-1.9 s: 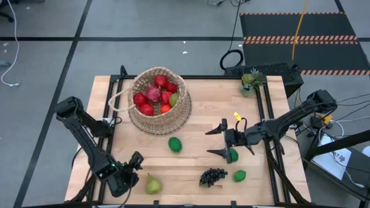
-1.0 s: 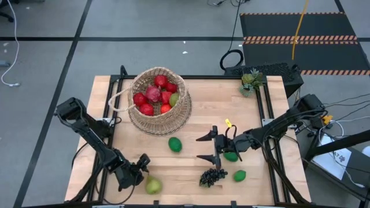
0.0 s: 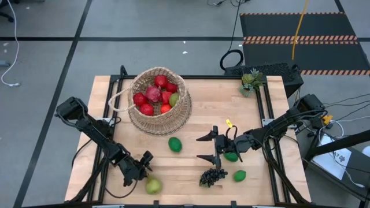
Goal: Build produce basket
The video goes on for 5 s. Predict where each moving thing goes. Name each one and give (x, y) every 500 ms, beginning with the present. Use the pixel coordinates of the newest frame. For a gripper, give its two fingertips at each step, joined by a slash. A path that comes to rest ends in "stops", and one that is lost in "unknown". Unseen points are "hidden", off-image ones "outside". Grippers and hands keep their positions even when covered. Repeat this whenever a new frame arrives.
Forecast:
green pear: (153, 185) (153, 185) (157, 183) (161, 175) (163, 160) (165, 147) (165, 145) (163, 145) (162, 145) (164, 144) (166, 139)
robot's left gripper: (152, 171)/(147, 176) (149, 174)/(147, 176) (150, 174)/(150, 174) (154, 168)/(154, 168) (155, 152)/(155, 152) (158, 138)/(158, 138) (158, 132)/(158, 132) stops
robot's right gripper: (197, 155)/(196, 140) (198, 159)/(198, 144) (199, 159)/(199, 144) (199, 158)/(199, 143) (199, 156)/(200, 141) (195, 146)/(198, 131) stops

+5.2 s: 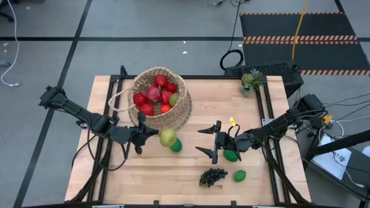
green pear: (167, 137) (164, 126) (162, 114) (157, 101) (153, 94) (154, 98) (154, 106) (155, 114) stops
robot's left gripper: (159, 132)/(159, 132) (159, 132)/(159, 132) (159, 131)/(159, 131) (146, 105)/(146, 105) (141, 100)/(141, 100) (139, 100)/(140, 102) (146, 94)/(148, 99) (152, 102)/(154, 107) (163, 133)/(163, 139) (166, 144)/(166, 150) (166, 145)/(165, 151)
robot's right gripper: (195, 146)/(198, 131) (195, 146)/(198, 131) (195, 146)/(198, 131) (195, 147)/(198, 132) (195, 146)/(198, 131) (196, 148)/(198, 132) (196, 153)/(197, 137) (198, 158)/(198, 142) (201, 167)/(199, 151) (195, 166)/(195, 150) (180, 167)/(182, 153)

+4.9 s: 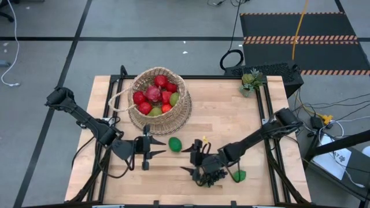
robot's right gripper: (181, 167)/(182, 152) (192, 175)/(193, 160) (218, 176)/(222, 162) (227, 171)/(230, 156) (229, 166)/(233, 153) (229, 167)/(233, 152) (229, 166)/(233, 152) (228, 163)/(233, 149) (227, 162)/(232, 149) stops

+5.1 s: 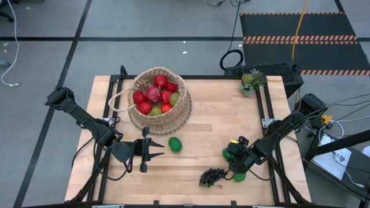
dark green lime: (230, 154) (221, 153) (219, 148) (220, 144) (221, 144) (221, 144) (221, 144) (221, 144) (221, 144) (216, 139) (208, 131)
robot's right gripper: (227, 160)/(231, 150) (217, 161)/(219, 149) (213, 152)/(215, 138) (217, 151)/(217, 137) (216, 150)/(218, 137) (216, 147)/(218, 138) (216, 147)/(218, 138) (216, 148)/(218, 138) (216, 149)/(218, 137) (217, 150)/(218, 136) (215, 141)/(217, 128)

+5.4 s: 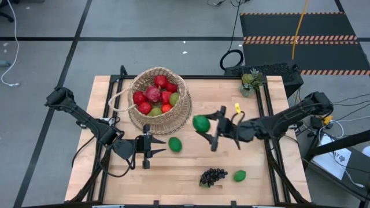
dark green lime: (201, 124) (178, 107) (163, 92) (161, 90) (163, 93) (161, 97) (159, 101) stops
robot's left gripper: (166, 143)/(166, 149) (166, 143)/(166, 149) (167, 144)/(166, 149) (167, 144)/(166, 150) (167, 144)/(166, 150) (167, 144)/(166, 150) (167, 144)/(166, 150) (167, 144)/(167, 150) (167, 144)/(167, 150) (167, 144)/(167, 150) (174, 145)/(174, 154)
robot's right gripper: (196, 131)/(200, 117) (173, 115)/(178, 102) (159, 99)/(164, 86) (158, 99)/(162, 86) (163, 98)/(166, 85) (162, 99)/(166, 86) (161, 102)/(164, 86) (178, 123)/(180, 104) (206, 155)/(206, 135) (205, 174)/(207, 156) (211, 166)/(213, 150)

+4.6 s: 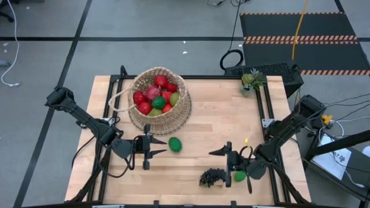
dark green lime: (175, 144) (175, 144) (175, 144) (175, 144) (177, 145) (179, 147) (179, 149) (177, 149) (176, 148) (181, 148) (186, 148)
robot's left gripper: (167, 144)/(167, 150) (177, 145)/(177, 155) (178, 144)/(177, 157) (176, 140)/(171, 152) (179, 137)/(171, 149) (179, 141)/(173, 150) (179, 143)/(175, 155) (175, 143)/(175, 157) (172, 138)/(176, 152) (177, 134)/(180, 149) (187, 141)/(189, 158)

